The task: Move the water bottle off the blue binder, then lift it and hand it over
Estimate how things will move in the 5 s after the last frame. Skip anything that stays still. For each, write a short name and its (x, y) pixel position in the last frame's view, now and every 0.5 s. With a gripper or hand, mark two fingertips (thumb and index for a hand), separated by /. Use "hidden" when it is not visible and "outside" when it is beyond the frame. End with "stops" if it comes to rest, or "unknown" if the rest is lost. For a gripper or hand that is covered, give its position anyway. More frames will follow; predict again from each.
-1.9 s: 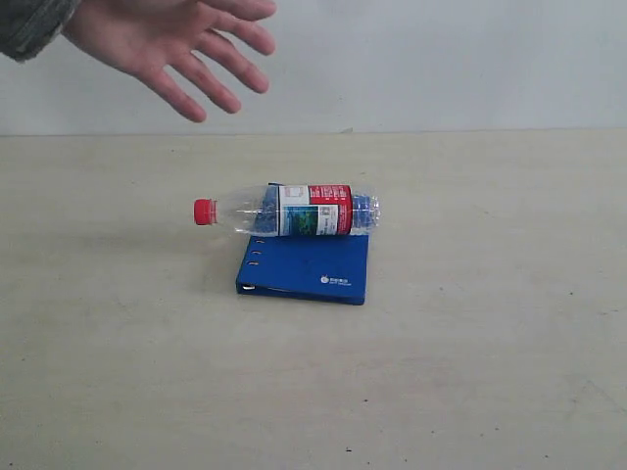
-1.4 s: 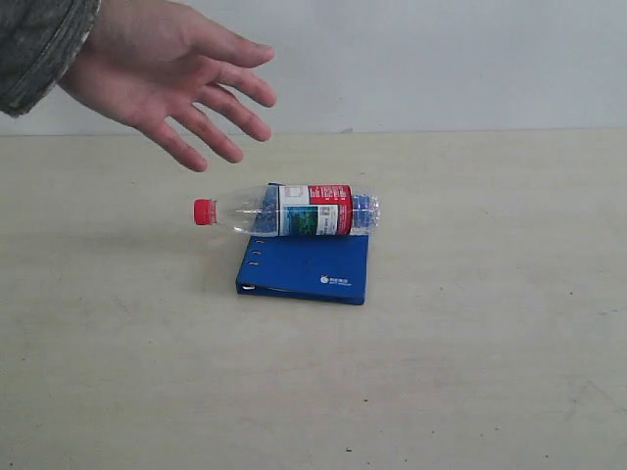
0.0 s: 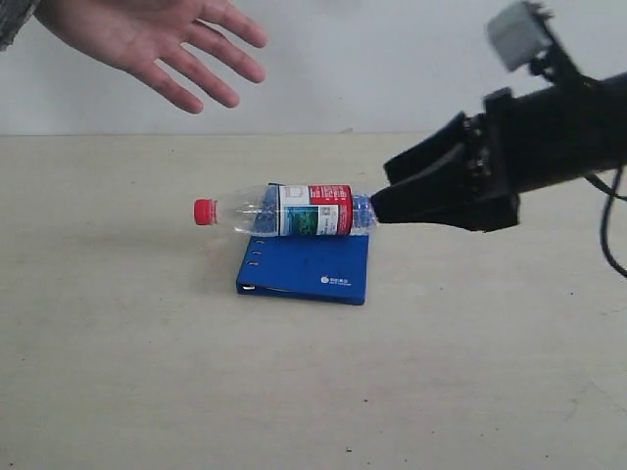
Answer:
clear water bottle with red cap: (290, 211) (290, 211) (290, 211) (290, 211) (299, 215) (325, 234) (389, 220) (465, 193) (533, 191) (562, 220) (561, 220)
human hand: (250, 0)/(265, 43) (229, 0)/(248, 27) (209, 0)/(232, 11) (192, 0)/(215, 2) (182, 0)/(205, 0) (169, 0)/(194, 0) (161, 0)/(184, 0) (161, 0)/(182, 8) (167, 0)/(190, 12) (166, 0)/(193, 1) (165, 0)/(191, 2)
robot's right gripper: (377, 210)/(389, 180) (300, 259)/(315, 207) (234, 216)/(256, 168) (200, 217)/(224, 173) (224, 231)/(239, 198) (250, 245)/(261, 214) (268, 258)/(279, 231) (426, 114)/(444, 97) (498, 108)/(498, 108) (559, 137)/(605, 115) (610, 236)/outside

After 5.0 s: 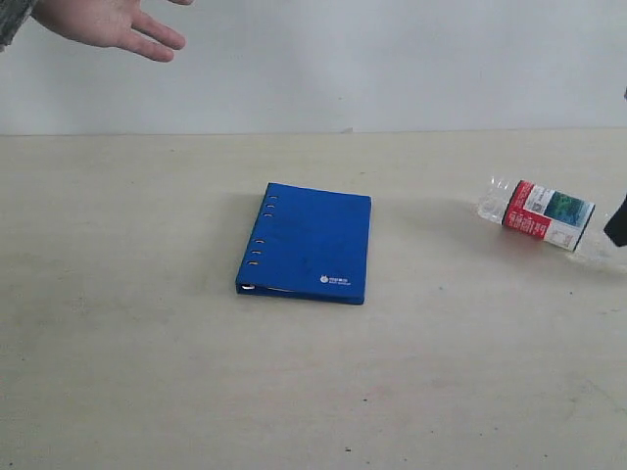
clear water bottle with red cap: (561, 220) (562, 220) (562, 220) (562, 220) (562, 220) (562, 219) (572, 200) hidden hidden hidden (614, 217)
human hand: (165, 0)/(191, 2) (168, 0)/(193, 11) (163, 0)/(185, 23) (164, 0)/(187, 17) (171, 0)/(198, 7) (189, 0)/(224, 24) (225, 2)/(253, 53) (244, 2)/(268, 61) (249, 0)/(280, 55) (245, 0)/(283, 51) (244, 0)/(283, 46)
robot's right gripper: (610, 236)/outside (619, 275)/outside outside outside outside outside outside outside outside outside outside

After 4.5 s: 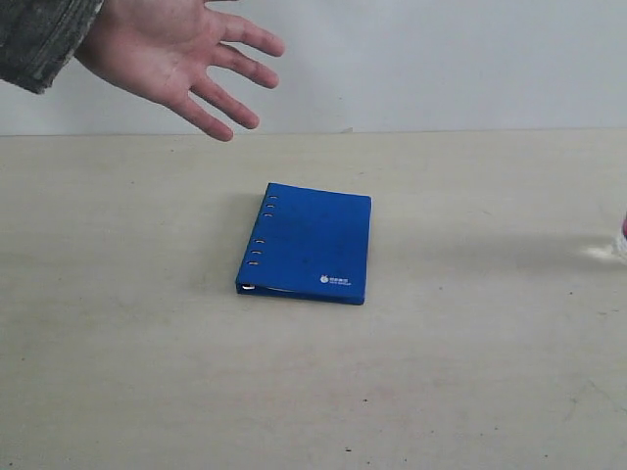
clear water bottle with red cap: (625, 230) (613, 216) (601, 203) stops
human hand: (244, 0)/(282, 50) (244, 0)/(283, 46) (245, 0)/(283, 41) (247, 0)/(286, 38) (250, 0)/(290, 38) (231, 0)/(267, 26) (207, 0)/(239, 13) (197, 0)/(228, 5) (193, 0)/(222, 1) (187, 0)/(214, 0) (173, 0)/(203, 0)
robot's left gripper: outside outside outside outside outside outside outside outside outside outside (46, 283)/(51, 282)
robot's right gripper: outside outside outside (624, 128)/outside outside outside (477, 41)/(485, 38) (500, 314)/(501, 314) (475, 315)/(505, 311) (470, 333)/(493, 330) (468, 290)/(491, 286)

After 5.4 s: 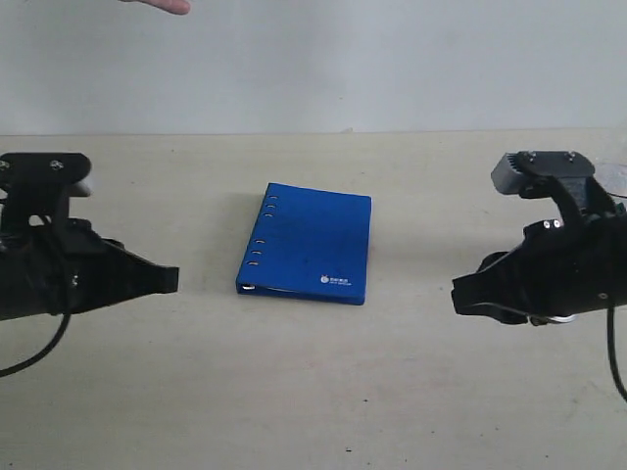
blue binder: (309, 244) (309, 244) (309, 244) (305, 243) (301, 243) (302, 243) (318, 243) (354, 248) (379, 261) (365, 281) (362, 284)
human hand: (162, 0)/(194, 0) (156, 0)/(187, 0) (150, 0)/(180, 0) (151, 0)/(180, 0) (157, 0)/(186, 0) (156, 0)/(185, 0) (154, 0)/(183, 0) (152, 0)/(180, 0) (149, 0)/(178, 0) stops
robot's left gripper: (134, 265)/(138, 265) (195, 237)/(226, 241) (219, 241)/(261, 245) (202, 240)/(243, 245) (191, 238)/(232, 245) (200, 243)/(240, 251) (205, 245)/(244, 254) (219, 257)/(257, 261) (240, 267)/(276, 263) (280, 267)/(310, 252) (298, 284)/(324, 283)
robot's right gripper: (453, 303)/(475, 300) (388, 253)/(418, 256) (347, 228)/(373, 235) (342, 250)/(367, 261) (320, 251)/(338, 261) (308, 253)/(313, 257) (320, 246)/(322, 247) (342, 273)/(343, 274) (399, 281)/(400, 281) (391, 304)/(391, 304) (392, 308)/(392, 308)

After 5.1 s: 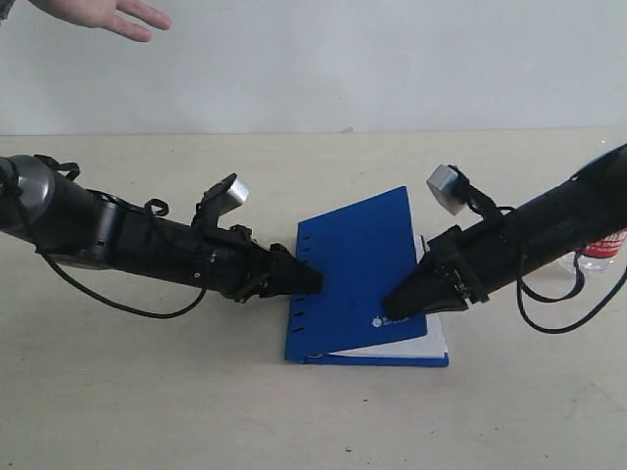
blue binder: (362, 284) (357, 309) (355, 299) (368, 306) (367, 304) (364, 297) (372, 293) (375, 291) (358, 294) (342, 296) (339, 296)
robot's left gripper: (301, 285)/(326, 284) (309, 286)/(329, 284) (307, 271)/(328, 272) (329, 283)/(352, 291) (324, 278)/(342, 284) (314, 275)/(330, 286) (373, 304)/(374, 306) (316, 277)/(335, 280) (277, 295)/(307, 291) (269, 282)/(299, 280) (284, 298)/(311, 300)
robot's right gripper: (384, 313)/(384, 313) (356, 363)/(357, 363) (374, 373)/(375, 373) (385, 378)/(386, 378) (384, 377)/(391, 376) (382, 371)/(390, 369) (397, 299)/(429, 292) (387, 266)/(424, 266) (396, 277)/(435, 284) (344, 275)/(371, 282) (313, 303)/(323, 306)

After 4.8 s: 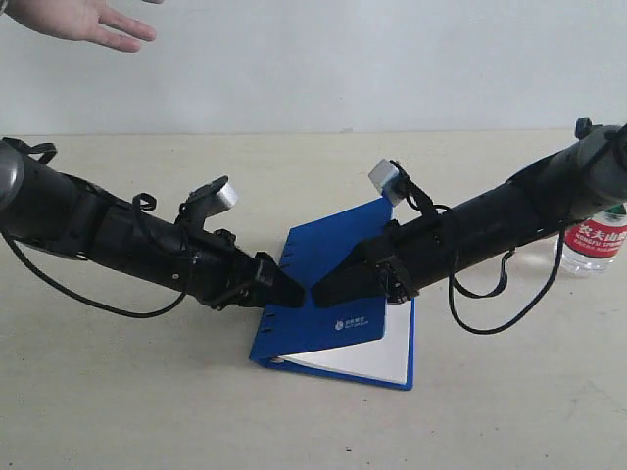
blue binder: (338, 297) (341, 295) (335, 235) (337, 232) (337, 230) (340, 224) (341, 219) (350, 228) (352, 238) (358, 226) (364, 209)
robot's left gripper: (282, 295)/(310, 296) (283, 294)/(310, 295) (285, 240)/(303, 229) (300, 243)/(308, 235) (297, 224)/(303, 220) (298, 226)/(302, 224) (293, 233)/(298, 233) (320, 243)/(335, 243) (341, 262)/(353, 266) (337, 238)/(348, 242) (343, 230)/(352, 233)
robot's right gripper: (309, 299)/(324, 305) (315, 306)/(324, 307) (315, 251)/(324, 248) (321, 258)/(329, 253) (327, 270)/(349, 264) (353, 293)/(384, 273) (367, 283)/(379, 276) (379, 289)/(388, 280) (377, 305)/(384, 294) (362, 309)/(384, 290) (440, 283)/(473, 259)

